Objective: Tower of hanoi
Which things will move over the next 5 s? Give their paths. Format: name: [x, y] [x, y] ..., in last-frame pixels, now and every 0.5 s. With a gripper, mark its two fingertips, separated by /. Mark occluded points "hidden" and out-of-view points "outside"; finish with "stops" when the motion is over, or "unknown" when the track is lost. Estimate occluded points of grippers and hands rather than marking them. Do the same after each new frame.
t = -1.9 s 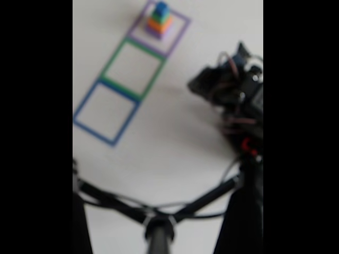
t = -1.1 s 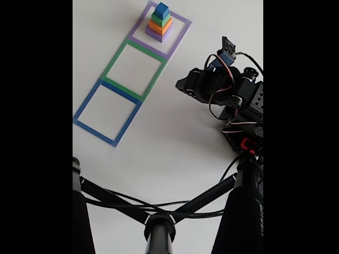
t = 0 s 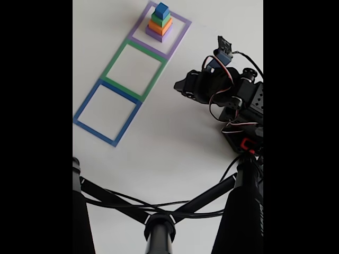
black robot gripper: [174, 87]/[176, 84] [169, 66]/[172, 64] [167, 44]/[170, 42] [176, 27]/[182, 26] [183, 25]/[202, 16] [180, 25]/[206, 11] [171, 20]/[196, 8] [161, 19]/[184, 5] [154, 20]/[177, 6] [149, 21]/[172, 6] [146, 19]/[167, 5]

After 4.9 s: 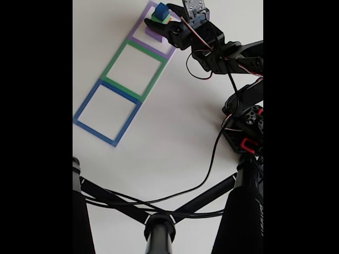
small blue cube: [162, 11] [162, 10] [162, 9] [162, 1] hidden hidden [158, 44] [153, 49] [146, 56] [139, 63] [139, 63]
black robot gripper: [145, 20]/[167, 5] [152, 15]/[167, 5] [157, 12]/[167, 6] [156, 4]/[167, 0] outside outside [154, 50]/[164, 39] [149, 54]/[159, 43] [142, 61]/[151, 50] [135, 68]/[144, 58] [133, 70]/[143, 56]

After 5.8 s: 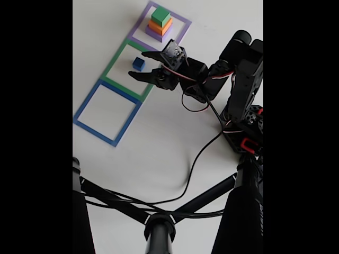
black robot gripper: [129, 73]/[142, 53] [146, 41]/[155, 31] [191, 13]/[198, 7] [208, 4]/[221, 0] [181, 7]/[208, 0] [160, 17]/[192, 1] [156, 22]/[187, 4] [153, 23]/[180, 6] [152, 22]/[175, 8] [151, 20]/[169, 9] [149, 16]/[165, 8]

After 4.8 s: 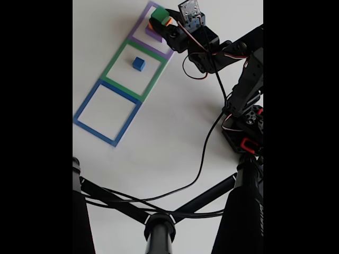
green block: [160, 16] hidden hidden hidden [185, 8] [154, 56] [127, 91] [116, 100] [115, 107] stops
black robot gripper: [150, 20]/[166, 10] [147, 11]/[163, 6] [145, 3]/[160, 2] outside [173, 20]/[190, 0] [147, 68]/[156, 43] [122, 102]/[127, 79] [112, 110]/[116, 91] [111, 115]/[115, 98] stops

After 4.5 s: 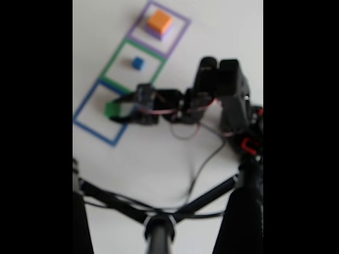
black robot gripper: [110, 118]/[113, 101] [110, 116]/[113, 99] [106, 125]/[110, 96] [115, 90]/[119, 76] [156, 62]/[159, 54] [170, 55]/[177, 44] [151, 64]/[169, 41] [141, 71]/[160, 46] [135, 75]/[152, 51] [131, 77]/[147, 53] [128, 77]/[143, 55]

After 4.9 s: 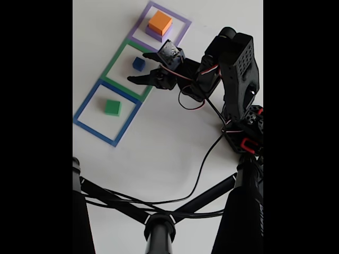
small blue cube: [139, 64] [139, 63] [140, 61] [141, 57] [140, 44] [154, 46] [151, 67] [141, 83] [129, 92] [116, 102] [114, 103]
black robot gripper: [128, 78]/[143, 55] [131, 71]/[143, 55] [134, 65]/[144, 55] [135, 62]/[145, 51] [135, 51]/[146, 38] [149, 55]/[160, 38] [146, 77]/[154, 58] [136, 92]/[141, 74] [124, 100]/[129, 84] [112, 108]/[116, 95] [109, 109]/[113, 96]

